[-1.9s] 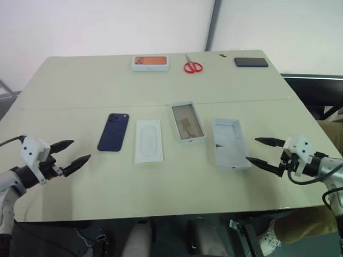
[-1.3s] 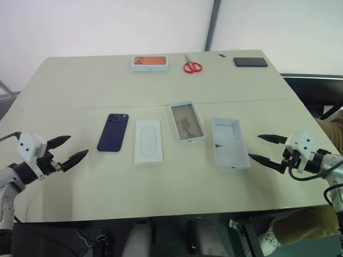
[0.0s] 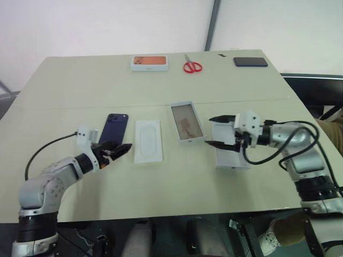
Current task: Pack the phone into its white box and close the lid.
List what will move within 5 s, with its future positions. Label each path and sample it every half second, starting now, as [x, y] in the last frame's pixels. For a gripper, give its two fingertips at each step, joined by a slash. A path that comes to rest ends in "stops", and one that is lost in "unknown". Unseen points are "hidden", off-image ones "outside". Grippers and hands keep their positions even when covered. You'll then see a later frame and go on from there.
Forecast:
white paper insert tray: [148, 141] [148, 141] [154, 141] [154, 141] [152, 135] [149, 128] [147, 123] [146, 111] [154, 116] [162, 133] [170, 141]
white box base with brown interior: [188, 122] [188, 122] [188, 122] [188, 122] [188, 122] [188, 122] [188, 123] [177, 135] [173, 142] stops
left gripper: [118, 143]/[132, 144] [139, 146]/[146, 143] [149, 145]/[156, 141] [146, 146]/[151, 143] [143, 140]/[147, 138] [140, 135]/[143, 133] [137, 130]/[140, 129] [137, 120]/[139, 118] [143, 125]/[146, 123] [150, 139]/[153, 138] [155, 141]/[160, 139]
right gripper: [208, 119]/[204, 141] [197, 122]/[194, 143] [196, 123]/[193, 144] [197, 122]/[193, 143] [194, 124]/[191, 145] [191, 126]/[188, 146] [188, 133]/[187, 145] [174, 152]/[173, 156] [174, 146]/[172, 162] [197, 130]/[194, 148] [204, 126]/[199, 144]

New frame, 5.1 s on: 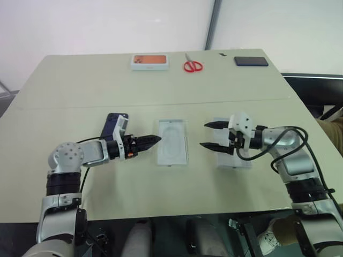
dark blue phone: [113, 132] [113, 132] [112, 131] [112, 131] [112, 131] [112, 131] [119, 133] [122, 133] [122, 134] [124, 133] [125, 133]
left gripper: [156, 141]/[162, 138] [144, 136]/[152, 138] [132, 132]/[143, 137] [130, 130]/[141, 136] [107, 129]/[117, 130] [103, 132]/[110, 129] [112, 135]/[118, 133] [115, 132]/[121, 129] [118, 132]/[124, 128] [125, 135]/[131, 132] [128, 132]/[134, 128]
right gripper: [204, 125]/[199, 143] [187, 136]/[185, 147] [170, 147]/[170, 150] [164, 151]/[165, 152] [156, 131]/[156, 133] [136, 127]/[137, 129] [137, 130]/[138, 132] [134, 131]/[135, 133] stops

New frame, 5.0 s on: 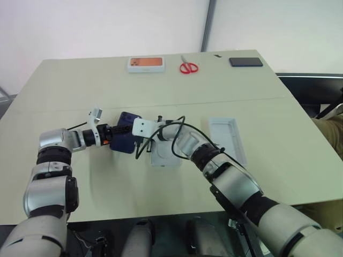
dark blue phone: [125, 133] [125, 133] [126, 132] [121, 131] [119, 134] [123, 131] [128, 128] [131, 127] [133, 126] [138, 129] [145, 136]
white paper insert tray: [166, 143] [166, 143] [166, 143] [165, 143] [165, 143] [165, 143] [165, 142] [161, 146] [161, 148] [163, 148] [164, 148]
white box base with brown interior: [166, 143] [166, 143] [166, 143] [165, 145] [165, 145] [165, 144] [165, 143] [161, 146] [161, 149] [163, 149] [164, 148]
left gripper: [128, 132]/[134, 128] [126, 134]/[130, 131] [128, 134]/[130, 132] [122, 133]/[124, 131] [120, 135]/[123, 133] [124, 132]/[127, 129] [129, 129]/[131, 127] [132, 128]/[135, 126] [134, 127]/[137, 125] [139, 131]/[141, 128] [146, 138]/[149, 136]
right gripper: [135, 131]/[135, 133] [134, 132]/[135, 134] [135, 132]/[136, 134] [132, 123]/[129, 127] [160, 145]/[160, 162] [162, 155]/[162, 169] [162, 157]/[161, 166] [156, 161]/[154, 178] [154, 150]/[151, 172] [160, 142]/[157, 160] [172, 140]/[170, 151]

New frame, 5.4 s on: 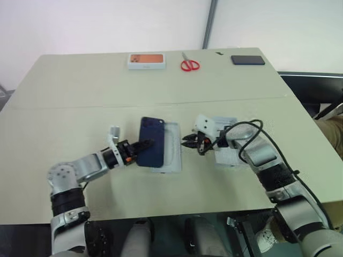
dark blue phone: [151, 142] [157, 145] [160, 146] [164, 147] [165, 148] [165, 148] [173, 146] [183, 139] [191, 140] [189, 141] [188, 141]
white box base with brown interior: [165, 148] [165, 148] [165, 148] [165, 148] [165, 148] [165, 148] [173, 146] [183, 140] [191, 141] stops
white box lid with blue phone picture: [229, 141] [231, 141] [231, 141] [231, 141] [230, 141] [230, 141] [236, 143] [239, 144] [244, 145] stops
left gripper: [152, 143]/[154, 141] [157, 144]/[161, 141] [154, 143]/[164, 137] [150, 141]/[156, 136] [140, 141]/[144, 138] [148, 147]/[149, 145] [157, 146]/[158, 143] [168, 140]/[169, 137] [173, 141]/[174, 138] [160, 139]/[161, 137] [147, 138]/[148, 136]
right gripper: [182, 139]/[181, 143] [188, 138]/[186, 143] [184, 139]/[183, 143] [182, 139]/[181, 143] [180, 140]/[180, 142] [181, 139]/[180, 141] [186, 137]/[186, 139] [196, 132]/[196, 134] [203, 134]/[203, 136] [205, 140]/[205, 142] [207, 147]/[207, 149]

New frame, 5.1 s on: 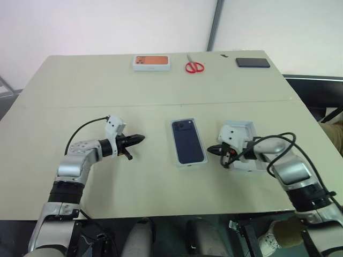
white box lid with blue phone picture: [246, 146] [249, 146] [250, 147] [250, 146] [250, 146] [250, 146] [250, 146] [250, 146] [234, 140] [206, 131] [178, 122]
left gripper: [144, 138]/[145, 136] [140, 135]/[144, 139] [136, 131]/[144, 143] [135, 132]/[144, 150] [139, 136]/[147, 155] [142, 141]/[149, 160] [144, 142]/[152, 162] [145, 141]/[153, 161] [143, 138]/[153, 156] [138, 132]/[149, 148] [133, 125]/[145, 140]
right gripper: [207, 148]/[207, 150] [221, 143]/[216, 149] [232, 134]/[221, 146] [239, 138]/[224, 151] [237, 142]/[223, 149] [235, 146]/[223, 147] [234, 149]/[223, 148] [231, 153]/[221, 152] [217, 147]/[213, 145] [196, 136]/[192, 133] [175, 124]/[171, 122]

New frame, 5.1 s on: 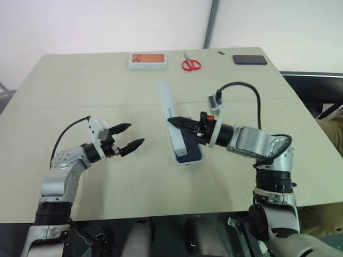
white box lid with blue phone picture: [173, 120] [161, 122] [159, 136] [168, 137] [176, 138] [180, 140] [184, 142] [187, 138] stops
left gripper: [132, 124]/[145, 139] [132, 123]/[145, 135] [142, 130]/[144, 131] [161, 137]/[162, 138] [164, 134]/[165, 135] [164, 136]/[165, 138] [165, 139]/[166, 141] [168, 133]/[169, 135] [171, 127]/[172, 128] [173, 118]/[174, 120] [174, 113]/[175, 115]
right gripper: [170, 122]/[167, 119] [158, 121]/[155, 119] [156, 135]/[153, 133] [163, 134]/[160, 132] [178, 133]/[174, 131] [187, 133]/[186, 133] [197, 132]/[197, 134] [199, 127]/[199, 129] [199, 123]/[199, 124] [197, 117]/[197, 119] [196, 114]/[196, 116]

